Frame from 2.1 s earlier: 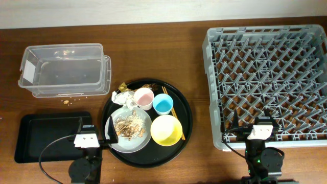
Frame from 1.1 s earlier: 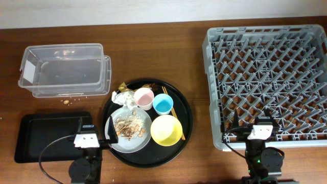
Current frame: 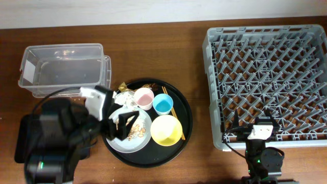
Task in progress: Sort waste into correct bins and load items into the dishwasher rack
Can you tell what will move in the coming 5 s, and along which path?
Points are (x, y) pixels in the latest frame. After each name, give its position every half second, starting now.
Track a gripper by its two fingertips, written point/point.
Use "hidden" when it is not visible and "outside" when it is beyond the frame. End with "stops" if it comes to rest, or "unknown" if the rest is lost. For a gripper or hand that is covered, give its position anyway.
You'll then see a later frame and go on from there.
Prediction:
large white napkin: (121, 98) (121, 98) (121, 98) (121, 98) (122, 99) (115, 98) (96, 84) (76, 71) (75, 74) stops
small crumpled white napkin: (128, 101) (128, 101) (128, 101) (128, 101) (128, 102) (128, 105) (126, 102) (124, 100) (124, 100) (124, 100) (120, 100)
robot's left gripper: (114, 101)/(137, 112) (95, 98)/(120, 91) (111, 98)/(121, 92) (118, 101)/(123, 98) (119, 100)/(119, 100) (115, 92)/(115, 92) (94, 60)/(94, 60) (51, 56)/(56, 50) (95, 89)/(114, 79) (115, 109)/(129, 101) (122, 108)/(122, 108)

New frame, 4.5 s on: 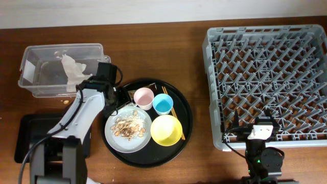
small crumpled white napkin: (124, 100) (120, 100) (104, 77) (98, 76) (91, 76) (91, 76) (91, 76) (91, 76) (91, 76) (91, 76) hidden
gold and brown wrapper: (137, 91) (137, 91) (137, 91) (137, 91) (137, 91) (137, 91) (137, 91) (139, 91) (140, 91) (137, 85) (123, 55)
robot's left gripper: (115, 109)/(129, 101) (122, 108)/(122, 108) (94, 69)/(94, 69) (61, 65)/(79, 52) (121, 87)/(136, 81) (118, 97)/(127, 87) (122, 102)/(130, 92) (125, 100)/(133, 92) (126, 96)/(130, 92) (126, 87)/(126, 87) (103, 56)/(103, 56)

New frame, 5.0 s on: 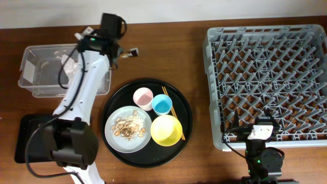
gold and brown wrapper: (123, 55) (73, 75) (71, 74) stops
yellow bowl: (166, 130) (166, 130) (166, 130) (166, 130) (166, 130) (166, 130) (166, 130) (166, 130) (168, 131) (169, 134) (173, 126)
robot's left gripper: (103, 56)/(103, 56) (37, 78)/(51, 55) (27, 79)/(40, 51) (10, 103)/(21, 74) stops
robot's right gripper: (237, 110)/(266, 110) (237, 110)/(266, 110) (237, 110)/(266, 110) (237, 110)/(266, 110) (211, 126)/(222, 114) (207, 116)/(227, 107) (148, 146)/(170, 131) (148, 146)/(161, 138) (152, 148)/(160, 141) (156, 146)/(159, 144) (152, 144)/(152, 144)

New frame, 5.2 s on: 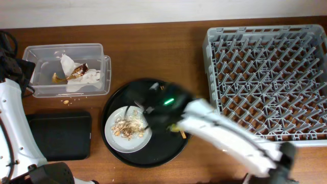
yellow bowl: (176, 118) (288, 73) (263, 48) (262, 63) (261, 79) (261, 88) (261, 92) (262, 95) stops
robot's right gripper: (159, 123)/(159, 123) (291, 60)/(291, 60) (271, 43)/(271, 43) (259, 62)/(259, 62) (259, 71)/(259, 72) (292, 70)/(301, 78) (264, 80)/(265, 80) (259, 89)/(260, 90) (143, 95)/(159, 87) (125, 105)/(136, 95) (132, 103)/(138, 98)

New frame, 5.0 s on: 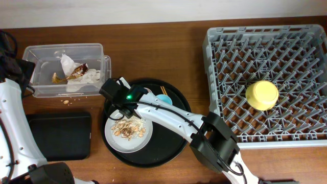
pink cup: (143, 99) (143, 97) (191, 64) (234, 46) (251, 51) (254, 51) (257, 53) (259, 46) (252, 53) (263, 57) (262, 60)
robot's right gripper: (132, 103)/(138, 98) (136, 103)/(138, 101) (141, 64)/(141, 64) (257, 44)/(257, 44) (264, 45)/(264, 45) (259, 47)/(259, 47) (265, 53)/(266, 57) (260, 41)/(260, 41) (253, 48)/(253, 50) (263, 58)/(266, 67) (271, 37)/(273, 38)

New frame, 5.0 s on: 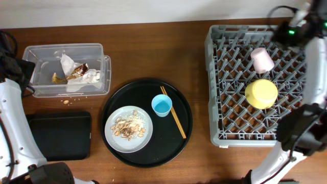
blue cup: (162, 105) (162, 105) (162, 105) (162, 105) (162, 105) (162, 105) (192, 68) (220, 64) (230, 64) (238, 68) (241, 77)
robot's right gripper: (271, 37)/(273, 38) (260, 48)/(261, 49) (275, 58)/(276, 58) (195, 67)/(211, 65) (144, 109)/(156, 105) (151, 108)/(154, 107) (203, 49)/(203, 49) (231, 56)/(231, 56) (231, 63)/(232, 65) (241, 77)/(243, 80) (239, 68)/(242, 70)

